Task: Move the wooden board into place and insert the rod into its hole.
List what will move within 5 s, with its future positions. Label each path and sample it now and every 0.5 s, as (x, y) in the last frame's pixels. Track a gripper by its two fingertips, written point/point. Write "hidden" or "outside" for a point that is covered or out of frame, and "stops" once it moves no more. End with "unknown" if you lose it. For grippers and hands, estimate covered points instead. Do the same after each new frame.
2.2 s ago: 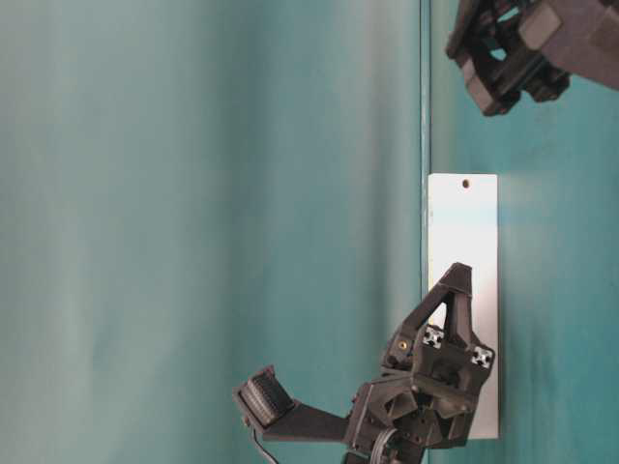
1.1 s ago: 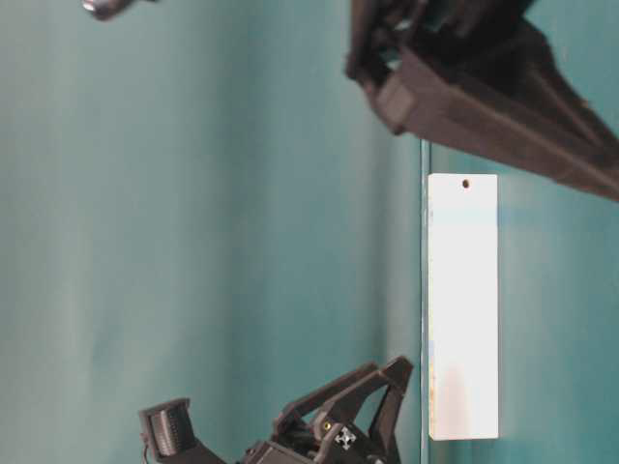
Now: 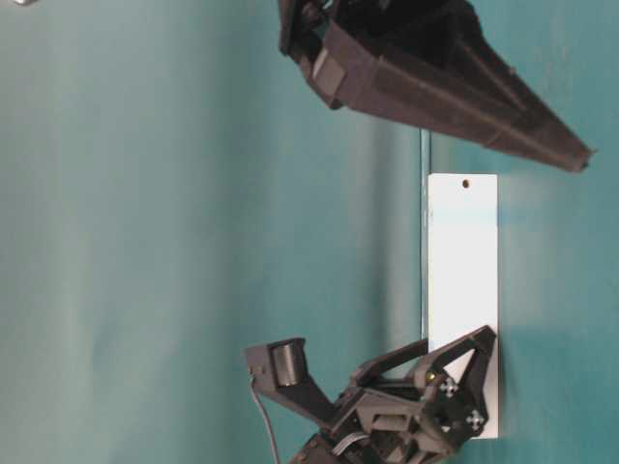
white wooden board: (463, 306) (463, 307) (454, 307) (480, 223) (508, 150) (540, 119) (572, 87) (580, 82) stops
left gripper: (490, 330)/(441, 340) (489, 320)/(455, 333) (480, 319)/(448, 331) (512, 223)/(477, 242) (544, 134)/(506, 157) (578, 73)/(541, 85) (612, 12)/(576, 14) (617, 0)/(587, 9) (617, 0)/(592, 19) (617, 104)/(582, 123) (615, 100)/(581, 124)
right gripper: (580, 168)/(591, 154) (560, 174)/(572, 159) (437, 162)/(562, 41) (286, 148)/(368, 47) (166, 137)/(215, 51) (172, 133)/(223, 49) (178, 130)/(231, 47) (182, 128)/(237, 45) (186, 127)/(241, 44) (197, 123)/(254, 39) (231, 128)/(289, 36)

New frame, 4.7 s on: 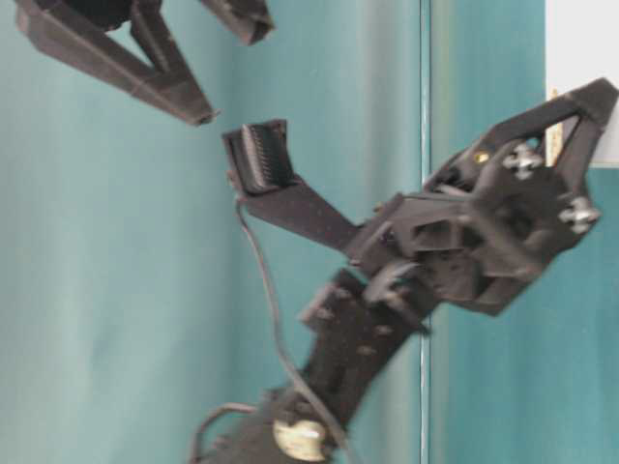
left gripper: (610, 84)/(574, 108) (617, 110)/(585, 135) (617, 101)/(600, 126) stops
right gripper: (205, 118)/(260, 34) (251, 136)/(311, 38) (544, 244)/(617, 160) outside outside outside outside outside outside outside outside

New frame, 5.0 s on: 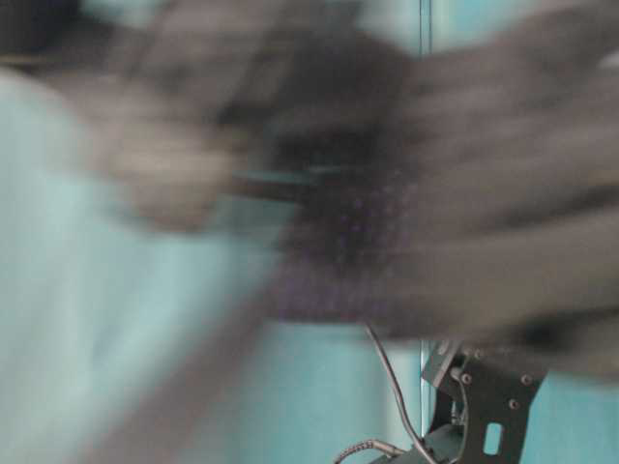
small wooden rod: hidden (428, 380) (253, 324) (177, 156) (290, 71) (385, 67) (446, 84) (507, 100) (537, 101) (547, 98) (545, 92)
left gripper: (617, 98)/(600, 121) (617, 97)/(600, 118) (617, 97)/(600, 118) (617, 91)/(600, 113) (617, 84)/(600, 107) (617, 81)/(598, 104) stops
right gripper: outside (404, 437)/(416, 419) (219, 364)/(236, 349) (140, 182)/(153, 173) (258, 96)/(272, 88) (355, 88)/(370, 80) (416, 106)/(431, 97) (476, 125)/(492, 115) (505, 129)/(521, 118) (517, 126)/(534, 116) (512, 115)/(529, 105)

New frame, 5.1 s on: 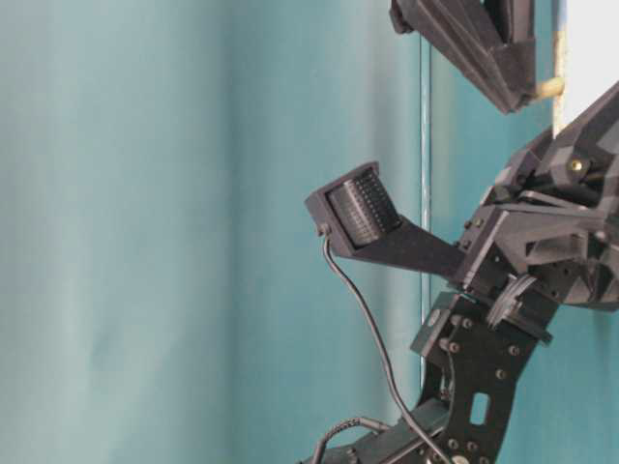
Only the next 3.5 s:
left gripper: (617, 78)/(598, 102) (617, 78)/(598, 102) (617, 78)/(598, 102) (617, 78)/(598, 102) (617, 78)/(598, 102) (617, 77)/(596, 100) (617, 76)/(594, 99) (617, 79)/(586, 106)
right gripper: (510, 112)/(527, 102) (513, 104)/(531, 94) (523, 100)/(540, 90) (532, 97)/(549, 87) (541, 102)/(557, 92) (543, 105)/(560, 94) (520, 44)/(514, 18) (428, 13)/(424, 0)

